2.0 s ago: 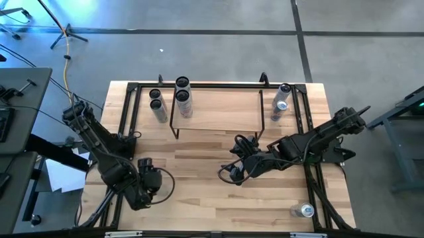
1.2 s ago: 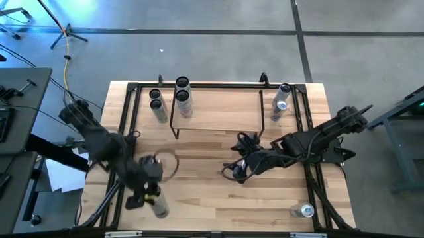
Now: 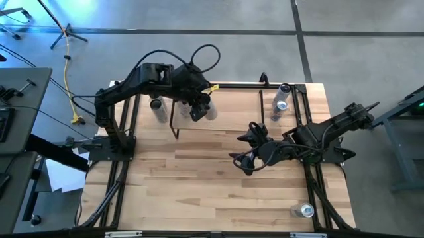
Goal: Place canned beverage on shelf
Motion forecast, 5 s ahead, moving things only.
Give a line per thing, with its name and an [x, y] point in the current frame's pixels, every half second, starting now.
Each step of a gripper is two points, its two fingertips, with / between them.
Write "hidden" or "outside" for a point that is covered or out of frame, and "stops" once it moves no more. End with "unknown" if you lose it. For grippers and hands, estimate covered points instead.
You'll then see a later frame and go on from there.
robot's left gripper: [202, 95]/[206, 103] [198, 100]/[202, 107] [200, 100]/[204, 108] [199, 100]/[205, 110] [198, 99]/[204, 112] [191, 92]/[198, 105] [187, 96]/[192, 114] [183, 123]/[187, 141] [176, 126]/[179, 141] [159, 102]/[162, 120] [146, 90]/[148, 107]
robot's right gripper: [230, 154]/[237, 139] [230, 151]/[237, 137] [229, 151]/[237, 137] [229, 151]/[237, 137] [229, 151]/[237, 137] [229, 151]/[237, 137] [227, 150]/[234, 135] [228, 152]/[236, 137] [216, 160]/[221, 145] [212, 140]/[219, 128] [206, 134]/[206, 133]

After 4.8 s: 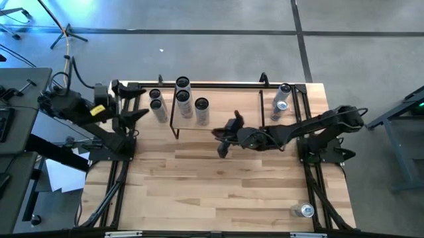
tall silver can with black lid: [202, 112] [202, 111] [202, 111] [201, 109] [201, 105] [202, 100] [202, 94] stops
robot's left gripper: [148, 92]/[150, 109] [146, 88]/[150, 104] [146, 86]/[151, 101] [145, 85]/[151, 99] stops
robot's right gripper: [211, 132]/[212, 131] [206, 126]/[206, 126] [206, 121]/[206, 121] [204, 119]/[204, 119] [200, 118]/[200, 118] [201, 109]/[201, 109] [201, 102]/[201, 102] [205, 107]/[205, 107] [210, 98]/[210, 98] [209, 99]/[209, 99] [206, 98]/[206, 98]

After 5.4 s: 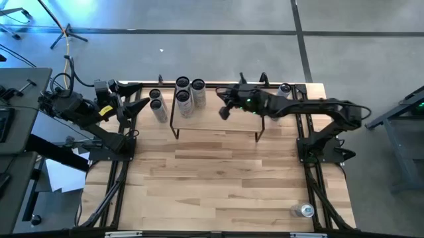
tall silver can with black lid: [158, 102] [158, 102] [158, 102] [158, 102] [158, 102] [158, 102] [158, 98] [158, 88] [157, 77] [174, 83] [192, 88]
robot's left gripper: [145, 85]/[150, 98] [146, 88]/[151, 102] [135, 76]/[144, 85] [143, 97]/[156, 102] [147, 92]/[161, 98] [150, 88]/[163, 91] [150, 95]/[163, 98] [150, 96]/[159, 99] [148, 76]/[155, 79] [147, 49]/[154, 52] [172, 64]/[175, 71]
robot's right gripper: [217, 95]/[217, 95] [222, 114]/[222, 114] [224, 111]/[224, 111] [224, 106]/[224, 106] [224, 106]/[224, 106] [224, 108]/[224, 108] [226, 110]/[226, 110] [226, 110]/[226, 110] [226, 112]/[226, 112] [225, 110]/[225, 110] [235, 102]/[235, 102]

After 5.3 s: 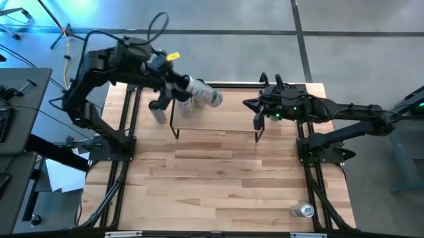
tall silver can with black lid: [202, 91] [202, 104] [201, 105] [202, 104] [202, 105] [201, 106] [200, 106] stops
robot's left gripper: [187, 82]/[189, 90] [189, 97]/[192, 106] [196, 96]/[198, 104] [196, 95]/[199, 103] [196, 96]/[199, 105] [196, 95]/[199, 106] [196, 97]/[200, 107] [195, 101]/[199, 112] [196, 100]/[200, 111] [195, 98]/[199, 112] [193, 89]/[198, 105]
robot's right gripper: [243, 102]/[243, 102] [238, 106]/[238, 106] [236, 108]/[236, 108] [235, 111]/[235, 111] [235, 110]/[235, 110] [235, 110]/[235, 110] [235, 110]/[235, 110] [235, 111]/[235, 111] [235, 112]/[235, 112] [234, 113]/[234, 113] [229, 108]/[229, 108]

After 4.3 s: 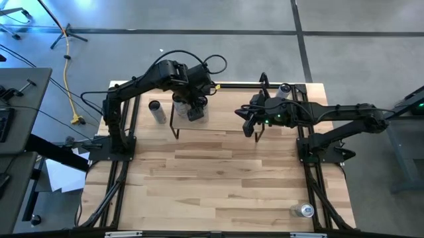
robot's left gripper: [196, 99]/[200, 112] [197, 92]/[202, 107] [188, 84]/[194, 99] [180, 80]/[185, 97] [172, 95]/[173, 108] [158, 99]/[155, 111] [159, 100]/[154, 113] [157, 94]/[154, 108] [161, 99]/[159, 113] [163, 100]/[161, 111] [164, 101]/[161, 110]
robot's right gripper: [235, 112]/[235, 112] [229, 111]/[229, 111] [229, 106]/[229, 106] stops

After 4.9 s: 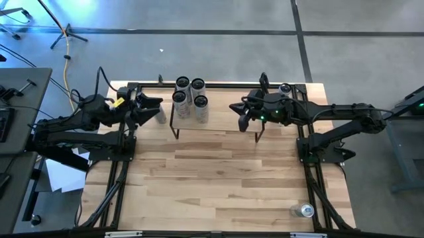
pale blue can with dark lid: [282, 96] hidden hidden hidden [282, 96] [282, 96] [282, 96] [282, 95] [282, 95] [278, 81] [273, 64]
robot's left gripper: [164, 101]/[161, 110] [166, 110]/[163, 120] stops
robot's right gripper: [230, 106]/[230, 106] [228, 102]/[236, 95] [257, 85]/[272, 84] [277, 81]/[294, 84] [278, 85]/[293, 88] [281, 83]/[296, 87] [278, 85]/[292, 89] [276, 89]/[290, 92] [279, 93]/[289, 93] [283, 69]/[294, 69] [272, 62]/[283, 60]

